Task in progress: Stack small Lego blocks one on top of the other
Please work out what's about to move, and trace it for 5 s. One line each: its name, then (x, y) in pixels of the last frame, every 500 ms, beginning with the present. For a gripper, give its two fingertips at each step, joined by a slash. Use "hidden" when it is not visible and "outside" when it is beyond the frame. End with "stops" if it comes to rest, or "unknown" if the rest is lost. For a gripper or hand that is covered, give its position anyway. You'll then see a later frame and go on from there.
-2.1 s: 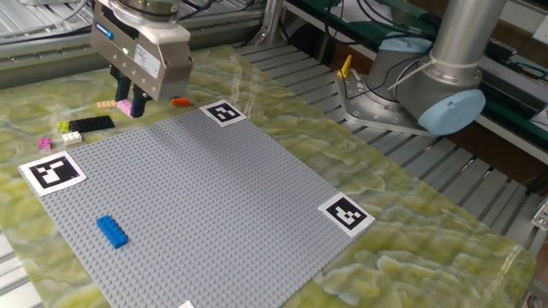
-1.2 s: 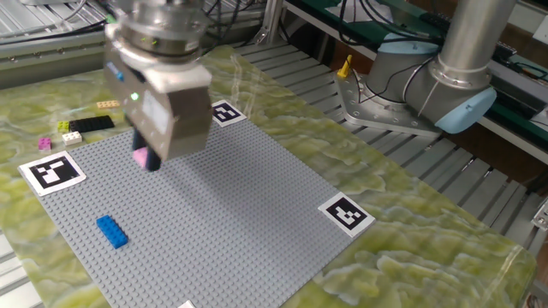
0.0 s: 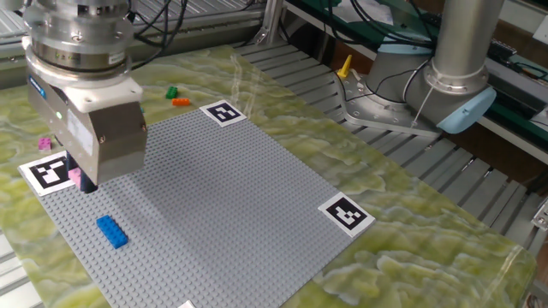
light pink Lego brick: (80, 177) (86, 198) (94, 214) (100, 218) (104, 221) (103, 223) (104, 224) (106, 223) stops
gripper: (84, 176)/(81, 172) (93, 197)/(90, 193) (99, 213)/(97, 209) (103, 217)/(100, 213) (108, 219)/(105, 215) (108, 222)/(105, 218) (108, 224)/(105, 220) (110, 222)/(108, 218) stops

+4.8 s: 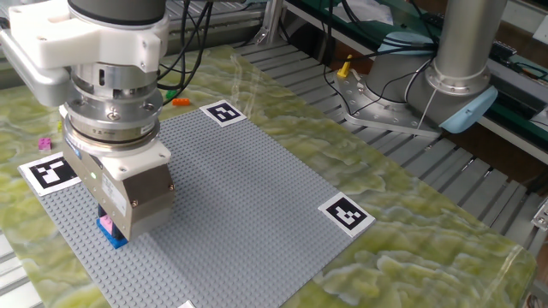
gripper: (114, 223)/(111, 219) (112, 223)/(109, 220) (112, 224)/(109, 220) (111, 224)/(108, 220) (111, 226)/(109, 222) (110, 227)/(107, 224) (112, 218)/(109, 215) (121, 226)/(104, 211) (132, 230)/(95, 203) (149, 234)/(114, 206) (152, 241)/(117, 212)

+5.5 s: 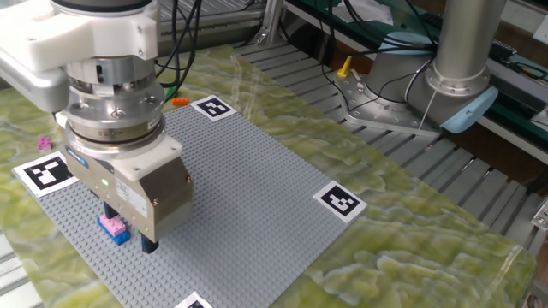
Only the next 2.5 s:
gripper: (150, 243)/(115, 212) (147, 246)/(113, 215) (147, 249)/(113, 218) (144, 245)/(121, 223) (145, 233)/(123, 210) (119, 224)/(113, 217)

